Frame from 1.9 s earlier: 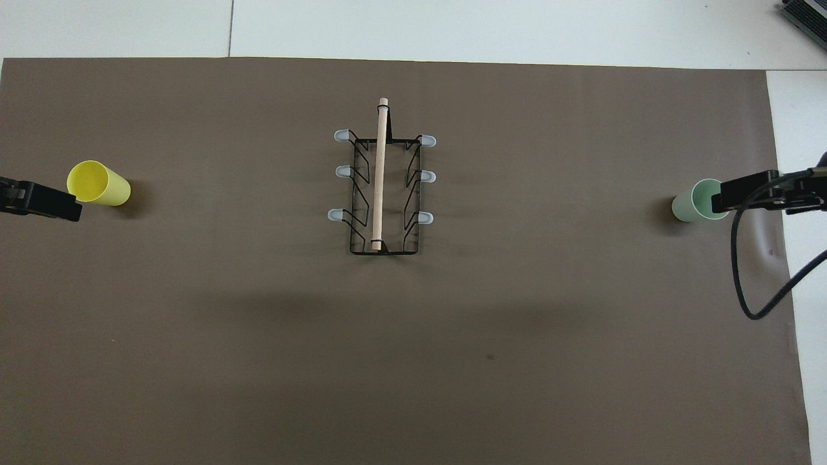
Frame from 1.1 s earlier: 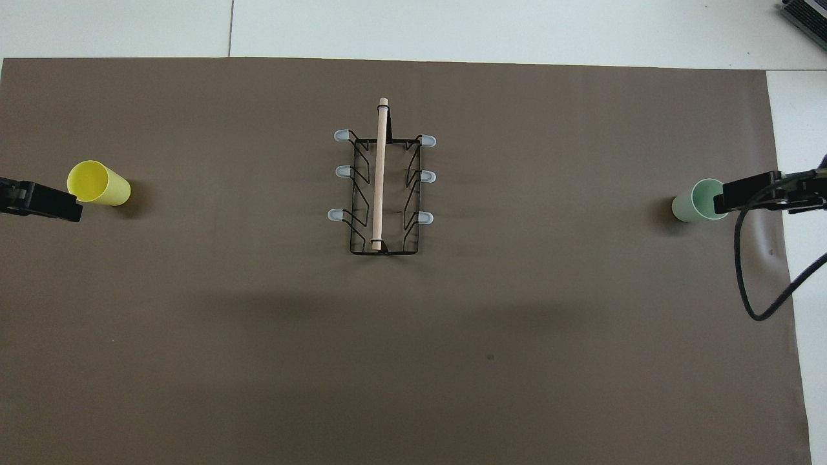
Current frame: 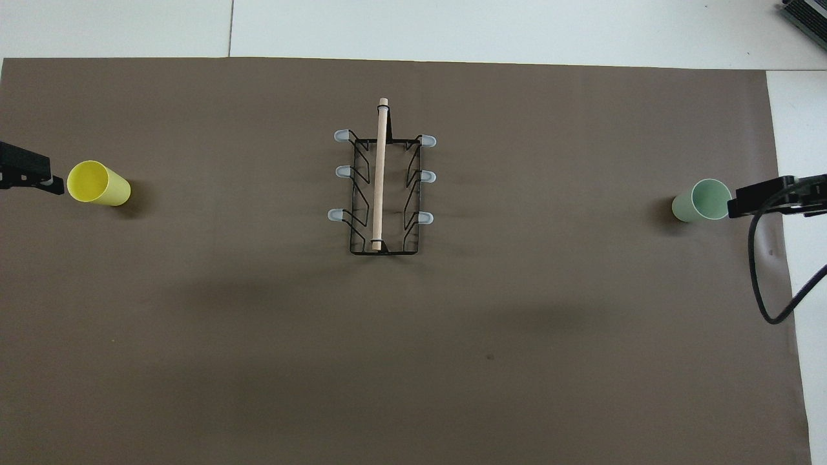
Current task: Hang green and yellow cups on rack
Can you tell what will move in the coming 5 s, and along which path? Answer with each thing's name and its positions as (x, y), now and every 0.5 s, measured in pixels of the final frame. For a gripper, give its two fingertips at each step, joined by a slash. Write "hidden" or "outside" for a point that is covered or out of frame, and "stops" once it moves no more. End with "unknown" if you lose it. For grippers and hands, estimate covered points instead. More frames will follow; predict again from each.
robot's left gripper: (55, 186)/outside (68, 152)/(25, 197) (64, 132)/(41, 182) (59, 134)/(50, 182) (50, 148)/(48, 195) (58, 153)/(60, 198) (63, 166)/(67, 209) (88, 174)/(93, 215) (96, 176)/(103, 219) (118, 167)/(127, 209) (123, 165)/(130, 195)
robot's right gripper: (807, 208)/(736, 209) (811, 211)/(739, 214) (771, 205)/(706, 216) (736, 195)/(687, 230) (739, 181)/(726, 236) (721, 173)/(730, 227) (703, 172)/(718, 222) (680, 181)/(692, 227) (672, 180)/(684, 224) (671, 180)/(683, 223) (678, 184)/(691, 227)

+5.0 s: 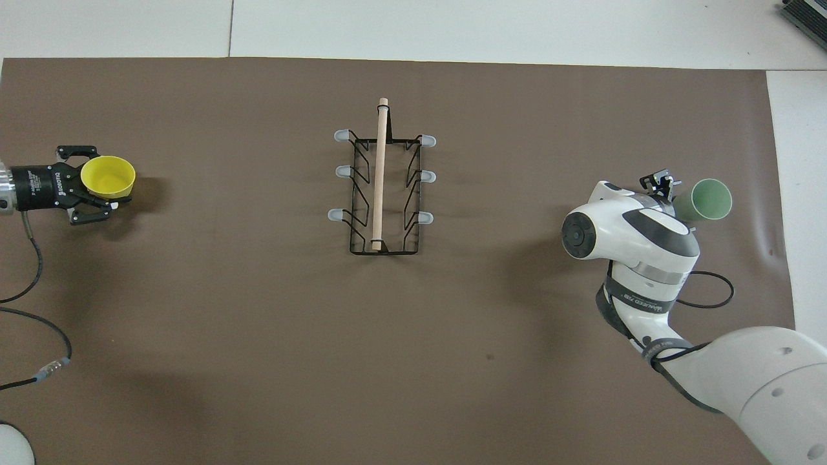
yellow cup: (109, 178) (97, 160) (77, 144) (94, 141) (117, 141) (192, 140) (266, 144) (307, 163) (314, 178) (327, 196) (336, 215)
pale green cup: (702, 200) (702, 200) (704, 200) (706, 202) (709, 205) (709, 203) (712, 199) (698, 202) (651, 209) (603, 200) (571, 184)
robot's left gripper: (123, 166)/(130, 196) (111, 148)/(119, 179) (84, 126)/(93, 160) (84, 122)/(80, 158) (123, 112)/(104, 146) (190, 116)/(158, 140) (288, 121)/(257, 138) (324, 140)/(293, 151) (329, 154)/(299, 161) (341, 171)/(311, 177) (359, 192)/(329, 198)
robot's right gripper: (678, 184)/(691, 226) (680, 188)/(695, 230) (688, 188)/(704, 229) (691, 187)/(707, 228) (695, 192)/(706, 221) (692, 190)/(704, 219) (695, 184)/(704, 215) (682, 188)/(683, 221) (639, 195)/(632, 229) (590, 184)/(576, 218) (568, 164)/(552, 200)

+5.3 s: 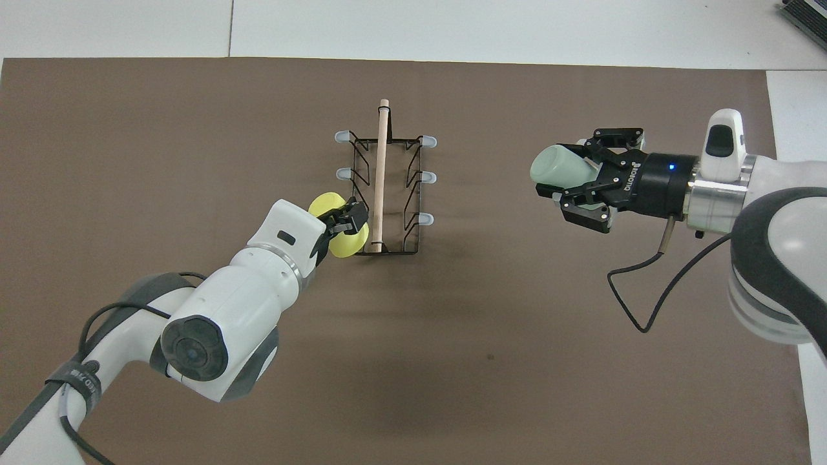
pale green cup: (563, 172) (551, 158) (497, 173) (443, 190) (431, 195) (425, 197) (418, 190) (410, 185) (409, 188) (412, 192) (411, 199)
robot's left gripper: (354, 199)/(323, 205) (352, 206)/(311, 216) (346, 200)/(295, 214) (278, 197)/(221, 202) (185, 194)/(123, 190) (96, 181)/(28, 177) (78, 184)/(4, 175) (77, 211)/(4, 201) (93, 220)/(21, 208) stops
robot's right gripper: (556, 151)/(539, 187) (544, 131)/(526, 167) (495, 141)/(474, 175) (444, 164)/(420, 196) (429, 173)/(405, 203) (424, 176)/(401, 204) (419, 161)/(394, 190) (412, 162)/(387, 189) (405, 165)/(382, 193) (411, 172)/(389, 198) (411, 178)/(388, 207)

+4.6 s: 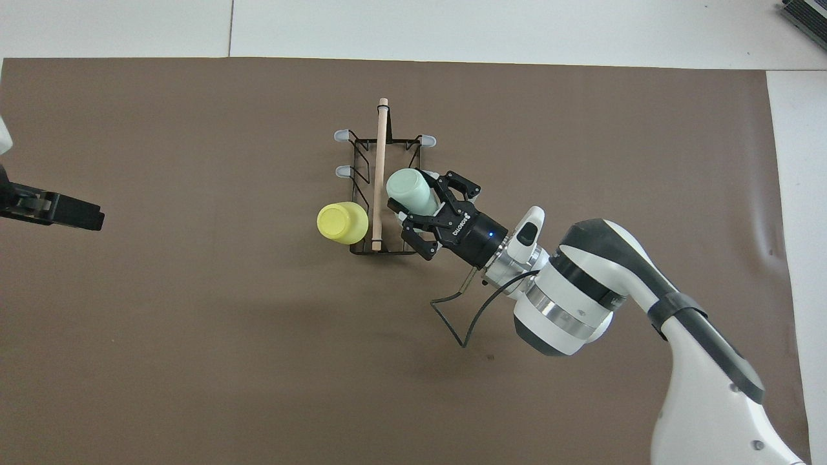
pale green cup: (412, 192) (411, 200) (417, 209) (417, 217) (417, 221) stops
robot's right gripper: (412, 172)/(390, 199) (410, 179)/(388, 208) (417, 187)/(395, 217) (414, 196)/(394, 226) (416, 197)/(394, 229) (426, 195)/(398, 236) (431, 194)/(402, 234) (435, 189)/(405, 228) (431, 188)/(400, 227) (430, 183)/(395, 222) (452, 171)/(411, 209)

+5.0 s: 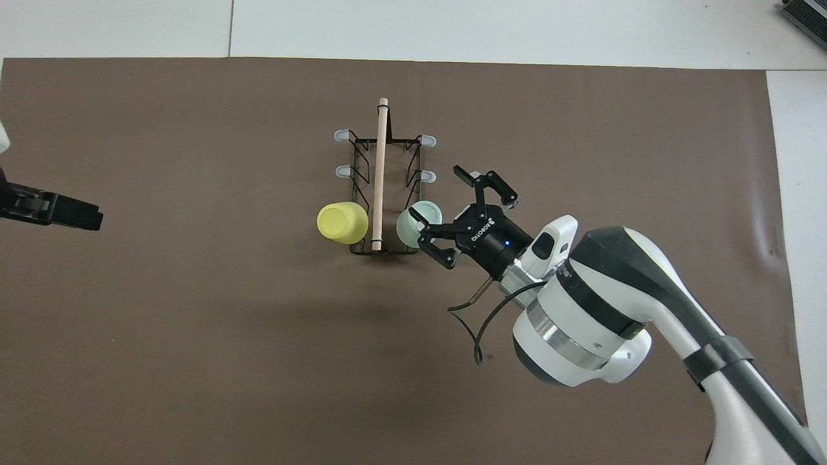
robot's right gripper: (454, 170)/(413, 208) (468, 162)/(427, 203) (505, 140)/(470, 188) (509, 138)/(473, 185) (495, 138)/(458, 182) (535, 158)/(506, 201) (611, 208)/(578, 241) (682, 233)/(635, 247) (739, 243)/(680, 257) (778, 250)/(712, 265) (806, 259)/(738, 275)

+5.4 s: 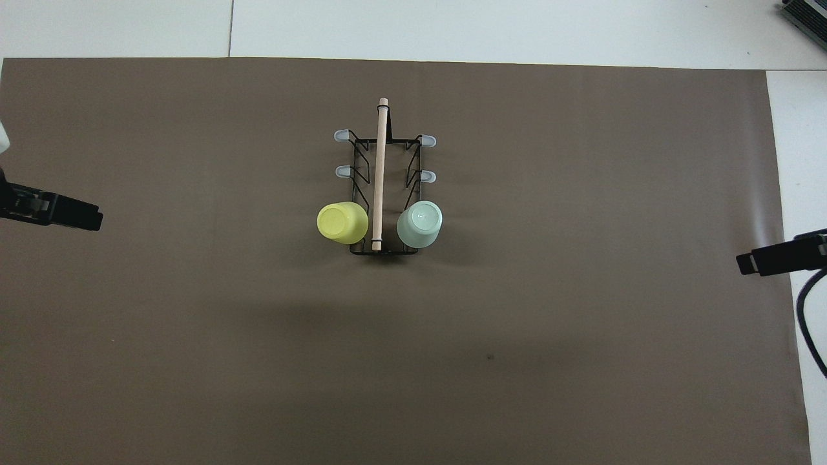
robot's right gripper: (812, 250)/(746, 264) (795, 240)/(728, 249) (795, 222)/(727, 230) (789, 218)/(722, 225) (787, 216)/(721, 224) (764, 212)/(699, 223) stops

